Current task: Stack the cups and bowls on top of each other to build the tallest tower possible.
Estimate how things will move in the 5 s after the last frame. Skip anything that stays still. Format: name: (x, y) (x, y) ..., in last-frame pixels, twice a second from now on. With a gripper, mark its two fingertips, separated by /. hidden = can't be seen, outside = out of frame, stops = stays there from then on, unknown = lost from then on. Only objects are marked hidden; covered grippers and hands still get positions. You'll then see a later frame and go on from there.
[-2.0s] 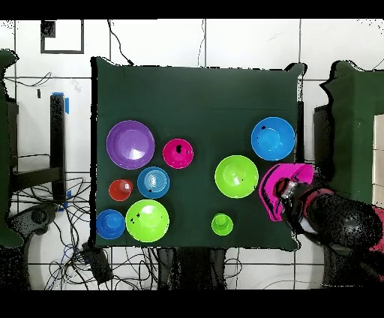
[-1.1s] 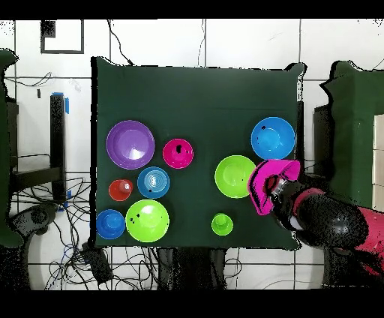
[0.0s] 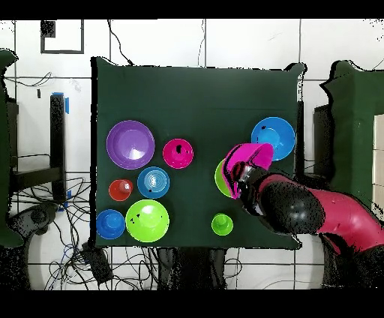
large pink bowl: (249, 169) (238, 163) (230, 163) (216, 154) (206, 147) (197, 139) (185, 131) (174, 122) (165, 114) (154, 107) (139, 98)
gripper: (240, 164)/(240, 164) (231, 159)/(231, 159) (217, 158)/(217, 158) (200, 153)/(200, 153) (191, 144)/(191, 144) (185, 134)/(185, 134) (172, 125)/(172, 125) (162, 116)/(162, 116) (155, 108)/(155, 108) (144, 100)/(144, 100) (134, 90)/(134, 90)

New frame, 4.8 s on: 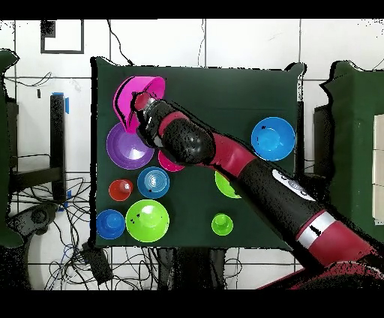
large pink bowl: (140, 103) (138, 92) (142, 91) (140, 98) (132, 106) (133, 110) (147, 118) (162, 125) (165, 125) (162, 126) (160, 126)
gripper: (136, 94)/(136, 94) (137, 85)/(137, 85) (149, 86)/(149, 86) (148, 97)/(148, 97) (140, 108)/(140, 108) (142, 112)/(142, 112) (158, 121)/(158, 121) (173, 129)/(173, 129) (175, 130)/(175, 130) (170, 132)/(170, 132) (170, 132)/(170, 132)

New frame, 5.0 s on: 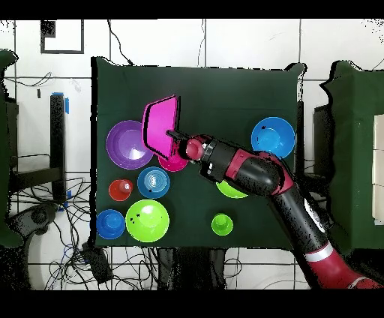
large pink bowl: (160, 126) (168, 127) (177, 132) (186, 135) (187, 136) (181, 136) (195, 140) (190, 139) (187, 142) (195, 151) (195, 152)
gripper: (170, 132)/(170, 132) (179, 133)/(179, 133) (189, 140)/(189, 140) (197, 142)/(197, 142) (198, 142)/(198, 142) (192, 142)/(192, 142) (186, 143)/(188, 142) (183, 145)/(187, 141) (179, 150)/(183, 145) (176, 153)/(179, 148) (169, 153)/(172, 148)

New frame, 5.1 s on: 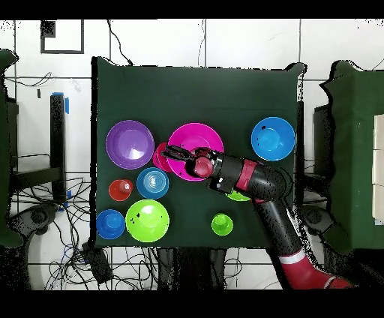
gripper: (169, 153)/(171, 148) (169, 153)/(172, 148) (183, 147)/(189, 142) (203, 140)/(213, 137) (214, 137)/(225, 136) (219, 139)/(230, 140) (228, 147)/(239, 148) (239, 148)/(250, 150) (240, 147)/(250, 149) (237, 147)/(247, 149) (235, 145)/(245, 148)

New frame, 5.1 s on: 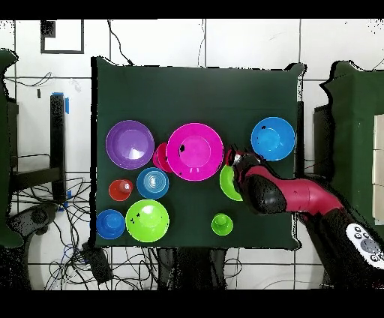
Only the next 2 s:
gripper: (233, 144)/(243, 146) (223, 142)/(233, 144) (220, 141)/(231, 143) (217, 141)/(227, 144) (209, 141)/(219, 143)

